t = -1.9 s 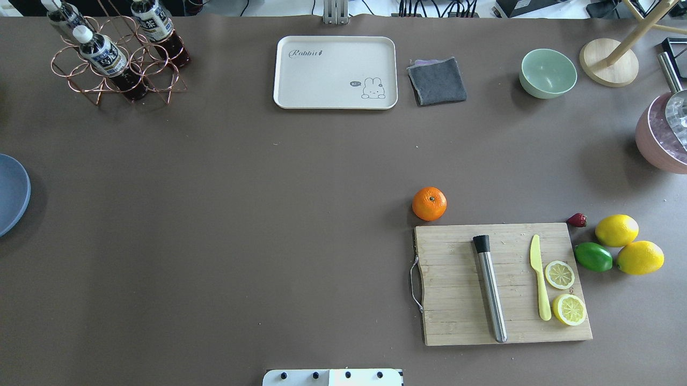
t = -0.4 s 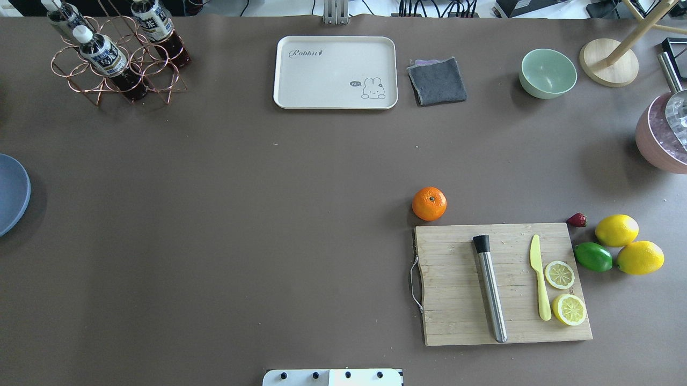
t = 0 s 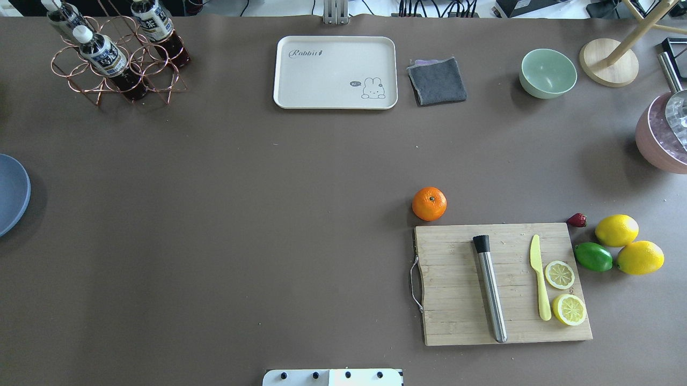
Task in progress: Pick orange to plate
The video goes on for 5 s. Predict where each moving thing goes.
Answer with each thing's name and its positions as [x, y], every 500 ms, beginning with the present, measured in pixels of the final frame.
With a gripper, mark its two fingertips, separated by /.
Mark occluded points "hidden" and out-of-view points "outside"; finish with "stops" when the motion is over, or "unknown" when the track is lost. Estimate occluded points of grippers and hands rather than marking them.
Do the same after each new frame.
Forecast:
blue plate: [0, 198] [0, 198] [0, 198] [0, 198] [0, 198] [0, 198] [0, 198] [0, 199] [0, 200] [0, 200] [55, 194]

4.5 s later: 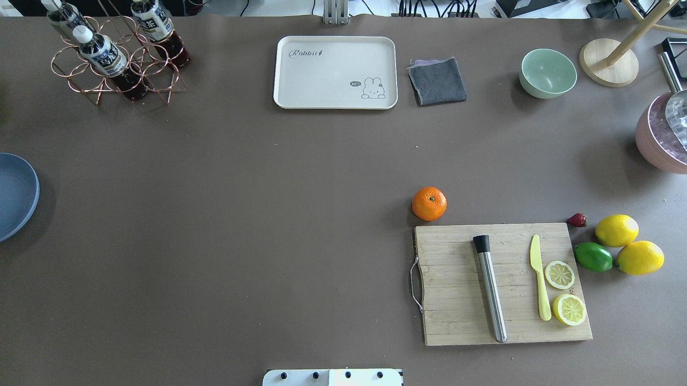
blue plate: [0, 200] [55, 194] [111, 188] [166, 182] [253, 197] [301, 236] [325, 256] [329, 257] stops
orange: [429, 204] [429, 204] [429, 204] [429, 204] [429, 204] [429, 204] [429, 204] [429, 204] [421, 201] [408, 197] [395, 192]
robot's left gripper: outside outside [13, 174]/[15, 173] [113, 195]/[114, 194] [210, 214]/[212, 213] [264, 258]/[266, 257] [273, 271]/[274, 270] [274, 272]/[287, 267] [263, 276]/[300, 261] [264, 275]/[302, 260] [258, 258]/[296, 241]
robot's right gripper: outside outside [686, 152]/outside [600, 137]/[639, 132] [526, 145]/[566, 142] [466, 167]/[507, 163] [429, 199]/[470, 194] [411, 203]/[450, 198] [412, 204]/[450, 199] [412, 203]/[444, 199] [380, 191]/[412, 189]

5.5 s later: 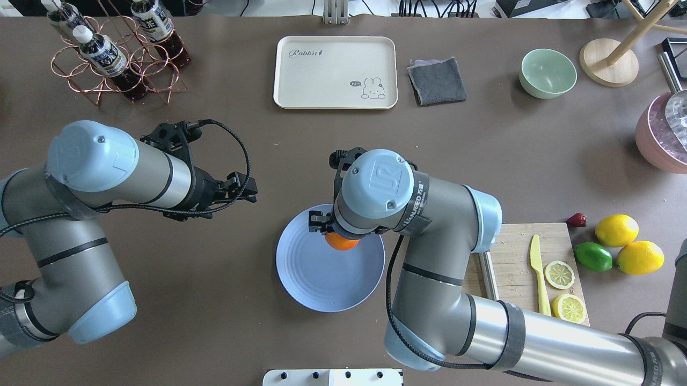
orange: [342, 233] [333, 259] stops
robot's left gripper: [213, 214]/[253, 200] [187, 199]/[227, 184] [187, 198]/[228, 183] [189, 198]/[229, 184] [137, 170]/[182, 166] outside/[23, 145] outside outside stops
robot's right gripper: [328, 227]/[362, 228] [315, 258]/[348, 258] [317, 261]/[350, 261] [315, 254]/[356, 254] [383, 185]/[428, 184] [561, 138]/[601, 126] outside outside stops

